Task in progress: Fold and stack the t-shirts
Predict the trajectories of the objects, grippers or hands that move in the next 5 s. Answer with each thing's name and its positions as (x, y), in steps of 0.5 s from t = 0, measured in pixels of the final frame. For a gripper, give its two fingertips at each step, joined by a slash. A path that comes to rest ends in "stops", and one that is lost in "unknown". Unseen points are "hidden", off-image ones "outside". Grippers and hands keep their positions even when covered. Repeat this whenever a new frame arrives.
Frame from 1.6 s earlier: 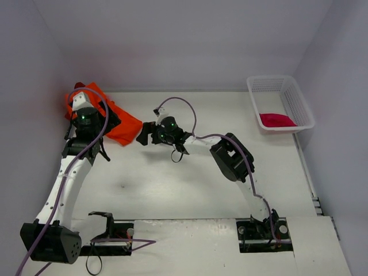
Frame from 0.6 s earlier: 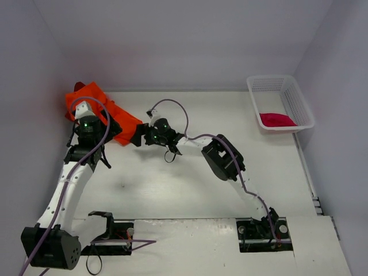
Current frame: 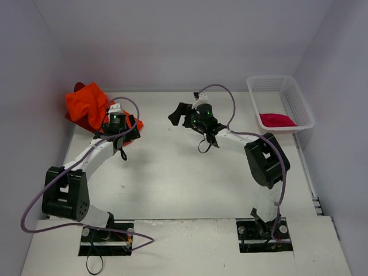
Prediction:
orange t-shirt: (102, 114) (102, 114) (102, 114) (102, 114) (102, 114) (101, 114) (101, 114) (101, 114) (100, 113) (97, 107) (94, 106)
robot's left gripper: (118, 138)/(136, 133) (124, 127)/(143, 126) (126, 130)/(143, 130) (126, 131)/(143, 131) (126, 132)/(143, 133) (122, 133)/(139, 133) (122, 133)/(138, 133) (128, 134)/(130, 135) (128, 133)/(130, 134) (123, 114)/(125, 114) (114, 112)/(116, 112)
robot's right gripper: (169, 117)/(185, 118) (178, 125)/(193, 127) (190, 118)/(205, 120) (194, 117)/(209, 120) (198, 114)/(212, 117) (200, 113)/(215, 116) (205, 115)/(220, 118) (207, 114)/(221, 118) (208, 117)/(222, 121) (212, 121)/(226, 125) (220, 124)/(234, 127)

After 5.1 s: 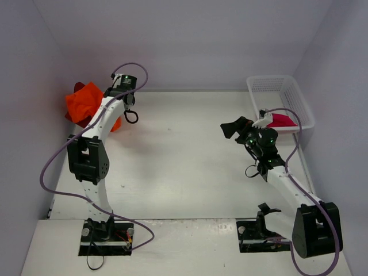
orange t-shirt: (94, 106) (93, 107) (91, 106) (89, 105) (85, 103) stops
robot's left gripper: (112, 111)/(114, 111) (93, 109)/(95, 109) (80, 102)/(82, 101) (76, 105)/(78, 105) (69, 95)/(71, 95) (65, 97)/(67, 96) (63, 92)/(65, 91) (57, 96)/(72, 90) (57, 98)/(73, 91) (54, 86)/(71, 79) (84, 77)/(102, 72)
robot's right gripper: (222, 125)/(236, 128) (225, 128)/(239, 131) (225, 132)/(239, 135) (225, 136)/(240, 139) (225, 139)/(239, 143) (225, 140)/(239, 143) (223, 141)/(237, 144) (220, 142)/(234, 145) stops

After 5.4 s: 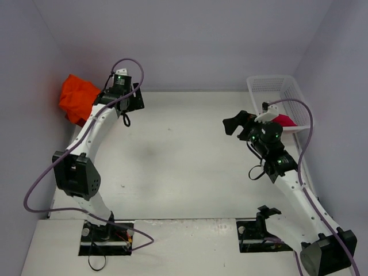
robot's left gripper: (122, 109)/(139, 105) (138, 126)/(154, 122) (156, 148)/(172, 146) (158, 155)/(174, 154) (158, 154)/(173, 153) (157, 151)/(173, 150) (159, 153)/(174, 152) (158, 150)/(174, 149) (155, 149)/(171, 148) stops
robot's right gripper: (224, 120)/(242, 124) (222, 111)/(242, 115) (234, 102)/(255, 109) (239, 110)/(259, 117) (244, 115)/(264, 122) (248, 109)/(268, 117) (265, 107)/(283, 118) (263, 110)/(280, 120) (267, 115)/(280, 123) (272, 115)/(284, 123) (268, 114)/(277, 120)

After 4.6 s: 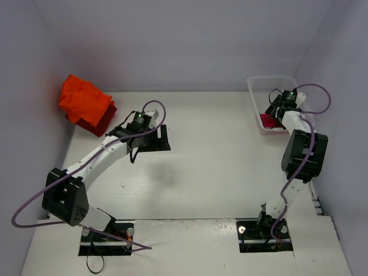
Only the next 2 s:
crimson t-shirt: (277, 121) (274, 118) (271, 115) (266, 109) (264, 114)
robot's right gripper: (271, 115)/(283, 123) (270, 115)/(276, 119) (267, 112)/(268, 113) (275, 86)/(277, 87) (265, 95)/(284, 105)

